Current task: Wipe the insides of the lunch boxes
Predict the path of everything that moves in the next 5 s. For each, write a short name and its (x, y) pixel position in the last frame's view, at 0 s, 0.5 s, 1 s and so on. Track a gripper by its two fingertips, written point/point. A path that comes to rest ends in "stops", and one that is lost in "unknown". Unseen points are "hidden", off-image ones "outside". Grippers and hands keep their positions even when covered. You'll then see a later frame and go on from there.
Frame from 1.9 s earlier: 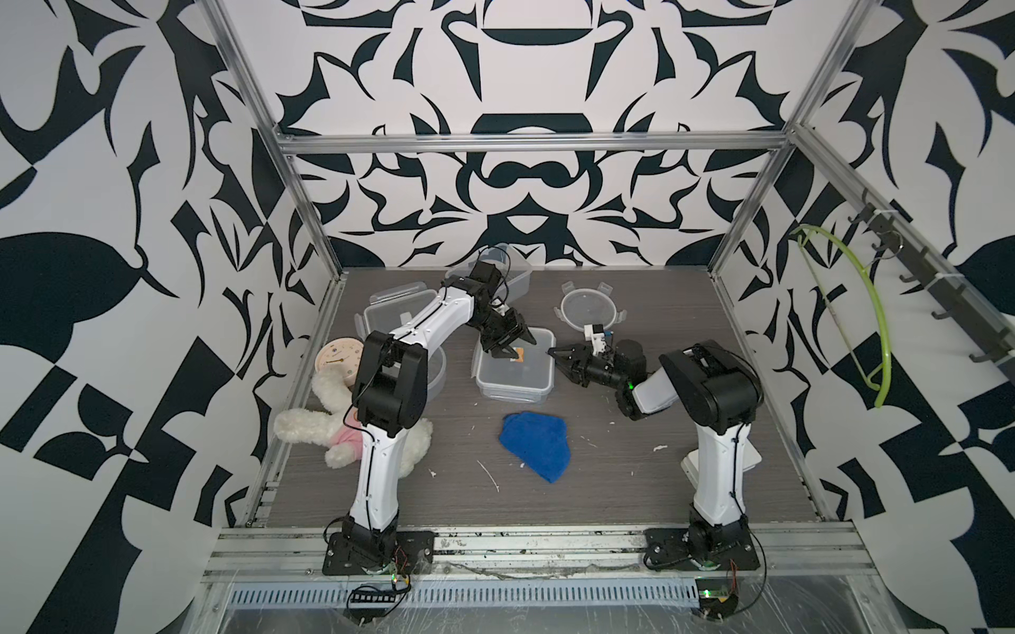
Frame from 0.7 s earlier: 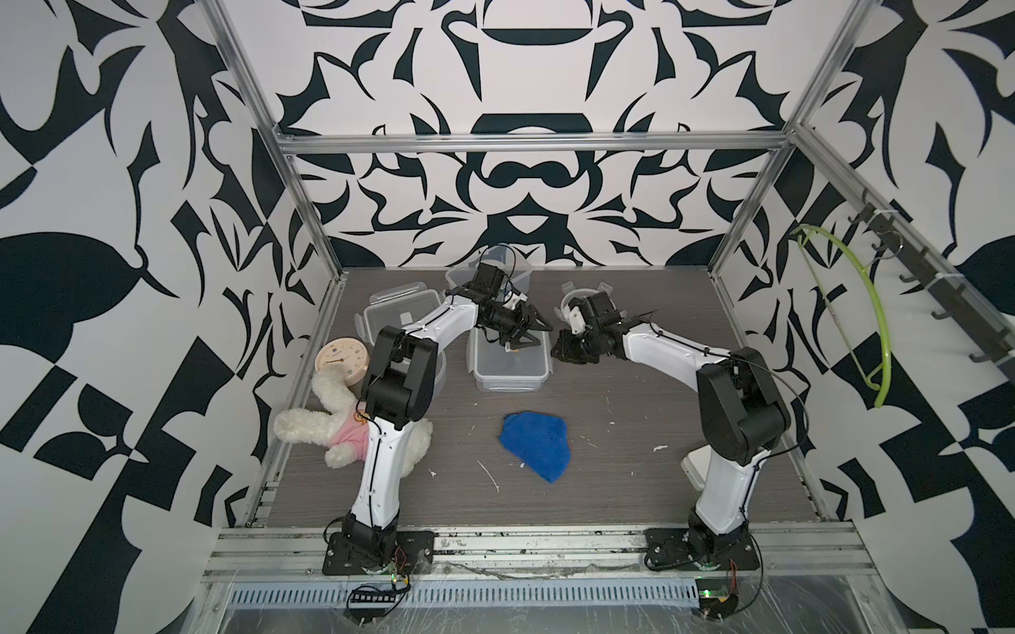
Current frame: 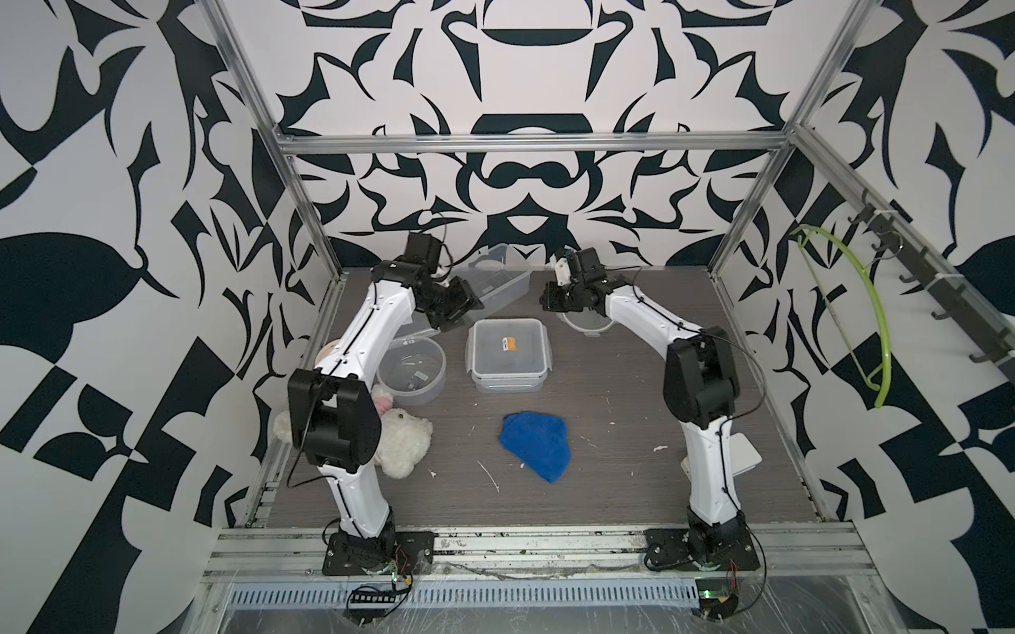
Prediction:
clear square lunch box: (509, 358) (511, 360) (523, 357) (527, 358) (531, 359) (524, 350) (522, 347) (522, 347) (514, 348) stops
clear square lid with orange sticker: (509, 349) (511, 350) (523, 349) (527, 350) (531, 352) (524, 340) (522, 338) (522, 339) (514, 341) stops
robot's left gripper: (468, 322)/(486, 307) (470, 354)/(489, 339) (515, 309)/(531, 295) (497, 312)/(513, 298) (483, 378)/(501, 367) (481, 338)/(498, 326) (518, 309)/(536, 299) (513, 347)/(529, 336) (500, 349)/(514, 337) stops
robot's right gripper: (540, 300)/(541, 300) (534, 320)/(535, 320) (575, 357)/(577, 357) (586, 361)/(587, 361) (572, 340)/(573, 340) (565, 367)/(566, 367) (590, 326)/(602, 333) (557, 326)/(562, 336) (540, 330)/(543, 339) (542, 336)/(544, 342) (544, 335)/(553, 337)

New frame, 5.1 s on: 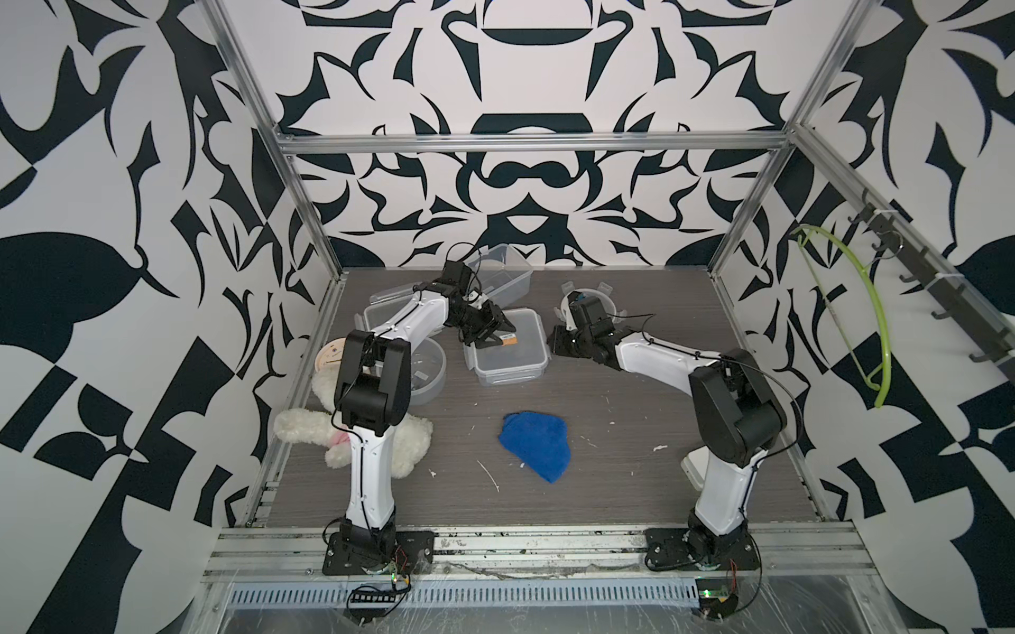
clear square lid with orange sticker: (508, 341) (508, 341) (508, 341) (510, 339) (504, 337) (534, 323) (574, 307) (665, 360) (653, 367) stops
robot's left gripper: (502, 346)/(515, 334) (502, 344)/(515, 332) (503, 344)/(515, 332) (505, 343)/(516, 330) (492, 330)/(506, 313) (467, 291)/(480, 271) (454, 281)/(464, 264) (471, 296)/(484, 283) (477, 312)/(492, 300) (472, 330)/(488, 318) (472, 335)/(488, 323)
robot's right gripper: (548, 341)/(555, 343) (546, 325)/(570, 332) (537, 330)/(545, 339) (543, 328)/(544, 329) (534, 316)/(536, 316) (499, 308)/(500, 308) (541, 286)/(543, 286) (645, 341)/(648, 340) (602, 351)/(628, 347) (560, 376)/(590, 369) (523, 440)/(547, 427)

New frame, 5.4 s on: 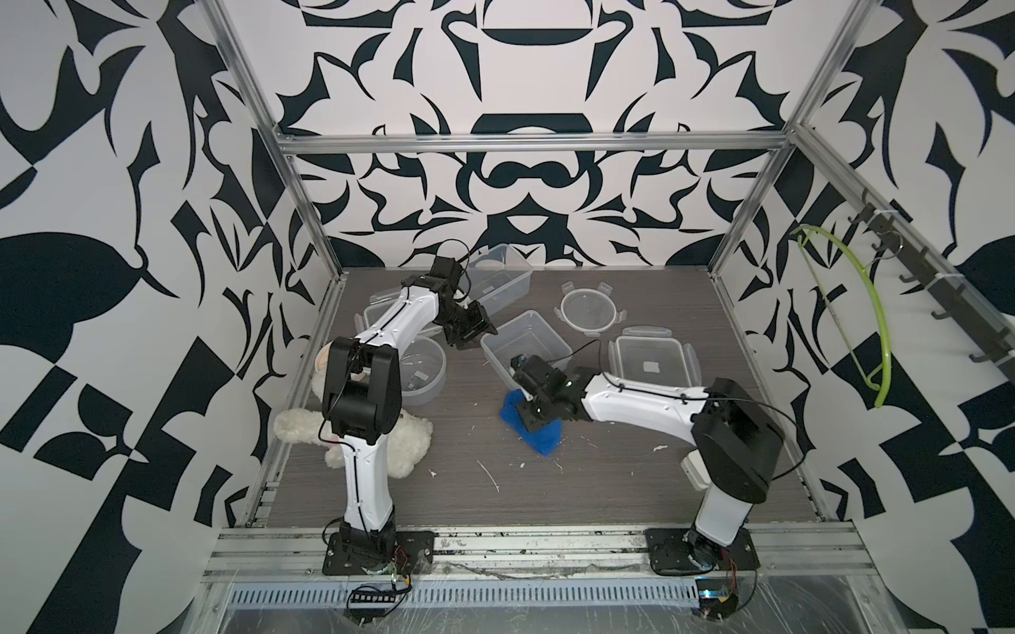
clear square lunch box: (527, 352) (528, 352) (525, 357) (523, 357) (530, 365) (535, 370) (533, 373) (526, 374) (522, 374) (529, 371) (536, 368)
blue cloth: (533, 422) (512, 317) (511, 346) (510, 352) (539, 350) (551, 360) (542, 367) (520, 372) (506, 374) (524, 365) (542, 356)
robot's left gripper: (481, 344)/(497, 332) (484, 353)/(499, 344) (491, 354)/(494, 352) (487, 347)/(489, 347) (493, 356)/(495, 355) (505, 356)/(508, 356) (497, 355)/(499, 354) (477, 357)/(480, 356) (485, 360)/(496, 357) (493, 361)/(496, 361) (493, 355)/(495, 354)
robot's right gripper: (529, 411)/(531, 410) (509, 307)/(511, 307) (505, 341)/(507, 340) (499, 350)/(501, 349) (539, 334)/(541, 334) (565, 336)/(567, 335) (555, 374)/(557, 373) (493, 378)/(495, 378) (505, 376)/(507, 376) (516, 348)/(519, 348) (515, 340)/(517, 339)

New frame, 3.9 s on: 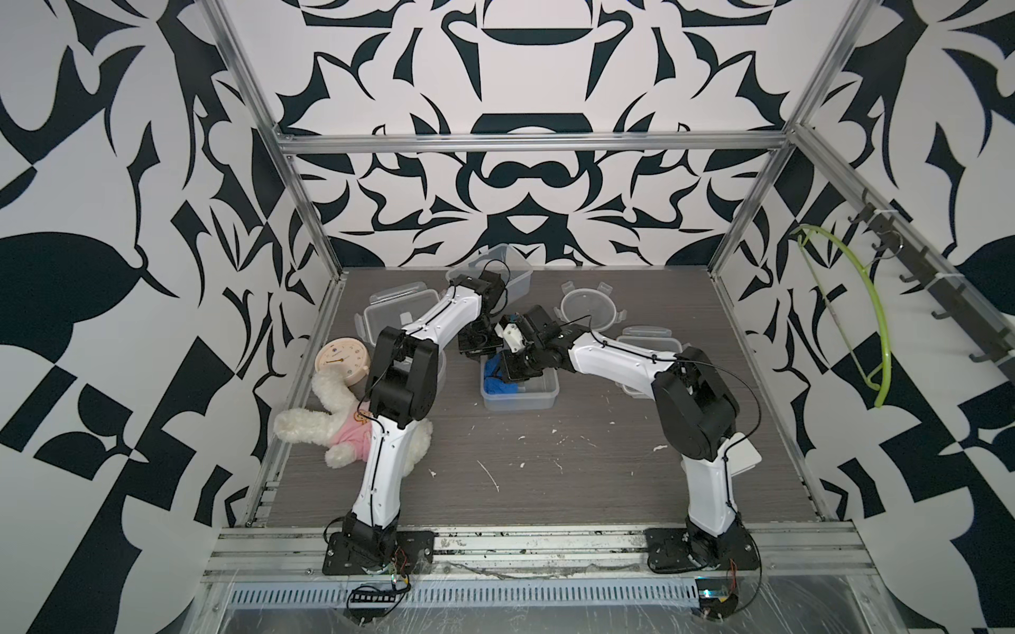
clear square lunch box: (520, 374) (528, 371) (535, 369) (542, 366) (530, 368) (518, 370) (520, 373) (526, 375) (534, 377) (533, 369) (531, 364)
blue cloth: (503, 376) (521, 367) (539, 358) (557, 349) (530, 362) (503, 375) (504, 377) (511, 377) (525, 380) (524, 367) (524, 358)
robot's left gripper: (482, 360)/(490, 359) (493, 362)/(496, 361) (492, 356)/(495, 355) (502, 355)/(505, 354) (500, 360)/(503, 359) (484, 361)/(487, 360) (493, 359)/(496, 358) stops
robot's right gripper: (494, 376)/(496, 376) (521, 357)/(523, 357) (507, 343)/(509, 343) (562, 332)/(564, 332) (563, 380)/(565, 378) (494, 384)/(496, 383) (508, 368)/(511, 368) (504, 348)/(506, 348) (524, 389)/(526, 388) (566, 365)/(568, 364) (513, 351)/(515, 351)

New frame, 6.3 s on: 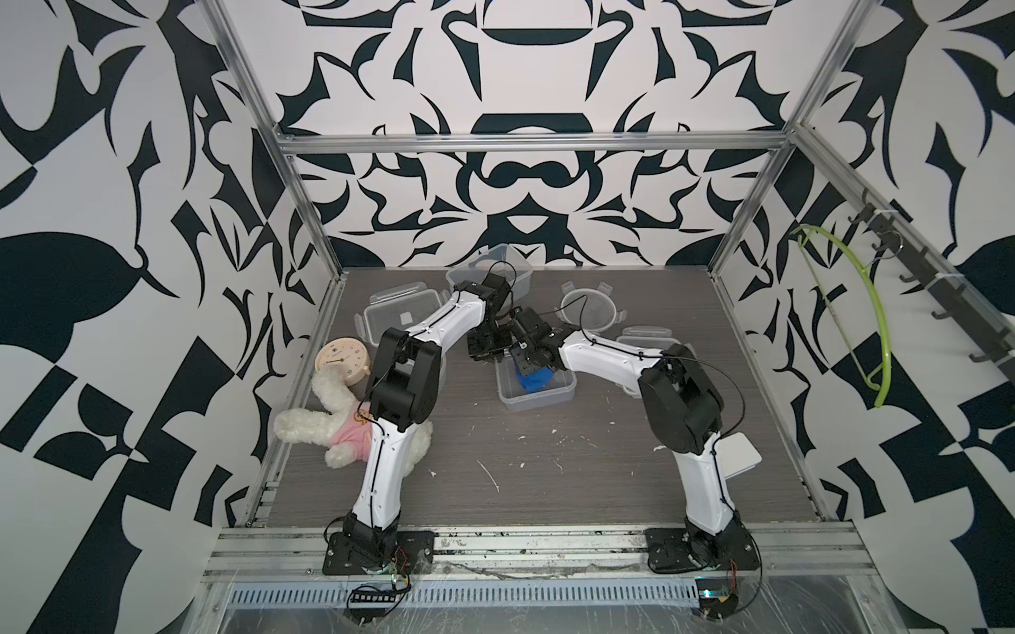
blue cloth: (536, 374) (548, 370) (546, 339) (533, 336) (562, 353) (557, 386) (526, 396) (522, 388) (543, 366) (544, 358) (530, 366)
robot's right gripper: (530, 354)/(533, 353) (541, 375)/(543, 375) (550, 301)/(552, 301) (513, 331)/(516, 330) (572, 342)/(574, 342) (571, 385)/(573, 384) (502, 395)/(504, 394) (553, 380)/(555, 379) (527, 355)/(529, 355) (546, 336)/(548, 336) (564, 378)/(566, 377)

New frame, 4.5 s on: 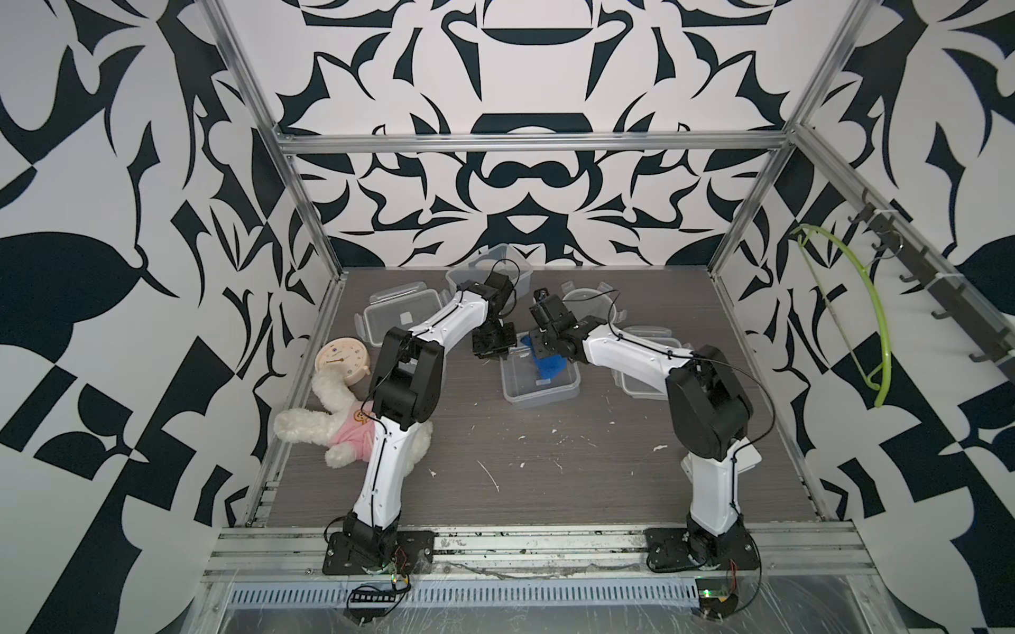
clear square lunch box: (539, 369) (531, 368) (522, 367) (518, 366) (529, 363) (540, 383) (541, 383) (528, 371) (520, 350) stops
blue cloth: (544, 358) (530, 366) (516, 374) (506, 378) (517, 364) (529, 383) (562, 383) (544, 346) (536, 474) (537, 457) (538, 441)
robot's left gripper: (503, 360)/(506, 359) (505, 365)/(508, 365) (492, 366)/(495, 366) (481, 352)/(483, 351) (496, 354)/(499, 353) (506, 374)/(509, 374) (504, 369)/(507, 368) (490, 357)/(493, 356) (479, 338)/(492, 335) (471, 341)/(485, 338) (459, 332)/(475, 328)
robot's right gripper: (546, 337)/(548, 336) (564, 378)/(566, 377) (515, 403)/(517, 402) (510, 377)/(512, 376) (514, 348)/(516, 347) (520, 382)/(522, 381) (571, 377)/(573, 375) (543, 340)/(545, 339) (526, 462)/(542, 449) (539, 422)/(575, 400) (549, 386)/(585, 370)

